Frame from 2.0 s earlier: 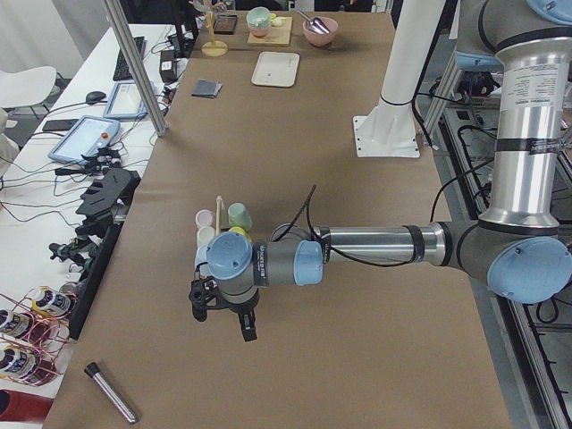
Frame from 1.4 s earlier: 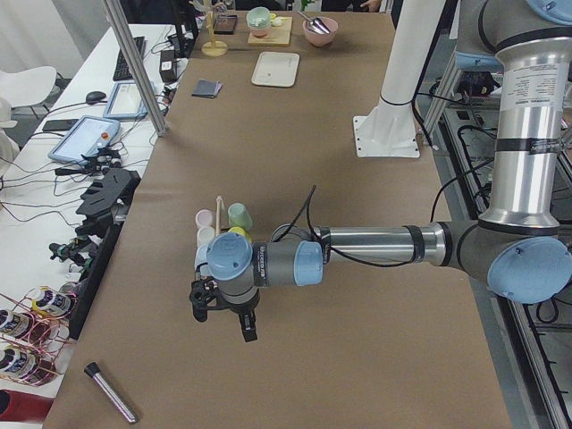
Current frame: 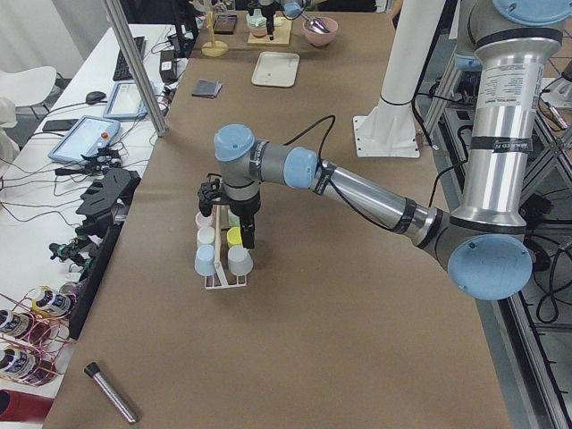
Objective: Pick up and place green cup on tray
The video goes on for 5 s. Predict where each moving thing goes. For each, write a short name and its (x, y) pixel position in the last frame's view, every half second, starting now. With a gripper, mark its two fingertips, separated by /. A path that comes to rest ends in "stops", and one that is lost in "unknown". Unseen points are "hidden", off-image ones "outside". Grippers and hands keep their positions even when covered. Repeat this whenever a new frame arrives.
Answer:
left gripper: (248, 248)/(248, 244) (253, 211)/(252, 205) (260, 197)/(253, 190) (272, 229)/(246, 223) (276, 226)/(250, 217) (275, 222)/(255, 203) (269, 221)/(254, 198) (262, 220)/(250, 198) (255, 220)/(246, 198) (251, 222)/(244, 200) (249, 226)/(242, 203)
right gripper: (272, 40)/(271, 38) (273, 47)/(272, 43) (275, 52)/(275, 48) (278, 53)/(278, 50) (279, 55)/(279, 52) (280, 55)/(280, 52) (279, 54)/(279, 51) (278, 52)/(278, 49) stops

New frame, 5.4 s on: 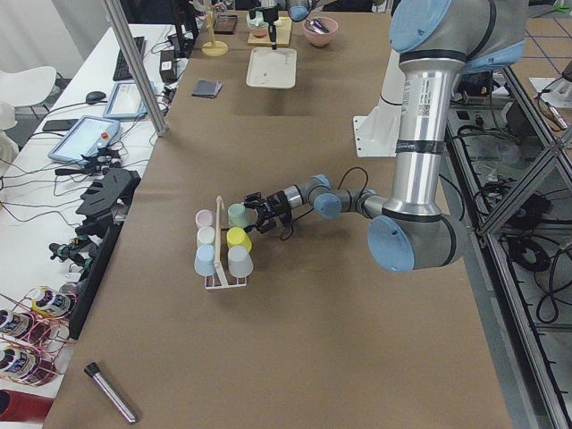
green cup: (239, 216) (237, 216) (236, 202) (233, 179) (246, 167) (259, 154) (279, 140) (295, 128) (286, 128) stops
cream rectangular tray: (272, 68) (277, 91) (283, 112) (289, 132) (290, 138) (290, 144) stops
left gripper: (247, 230)/(240, 206) (242, 227)/(235, 206) (238, 213)/(233, 193) (234, 191)/(232, 170) (244, 172)/(243, 156) (256, 154)/(256, 144) (273, 138)/(277, 132) (289, 131)/(297, 124) (280, 133)/(290, 125) (272, 134)/(284, 126) (277, 136)/(287, 127)
right gripper: (274, 50)/(274, 47) (279, 71)/(279, 68) (284, 90)/(283, 88) (288, 110)/(287, 107) (283, 104)/(282, 101) (276, 96)/(276, 93) (272, 80)/(272, 77) (270, 61)/(270, 57) outside outside outside

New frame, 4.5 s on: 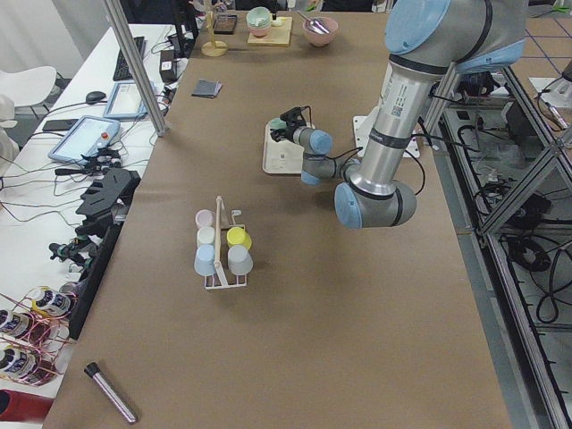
green cup: (278, 129) (282, 130) (286, 130) (288, 130) (290, 133) stops
left gripper: (272, 134)/(283, 126) (277, 136)/(287, 127) (280, 136)/(290, 128) (281, 135)/(292, 127) (280, 135)/(296, 126) (279, 133)/(298, 124) (280, 126)/(296, 118) (265, 110)/(269, 104) (209, 141)/(208, 135) (169, 193)/(166, 188) (183, 250)/(181, 246)

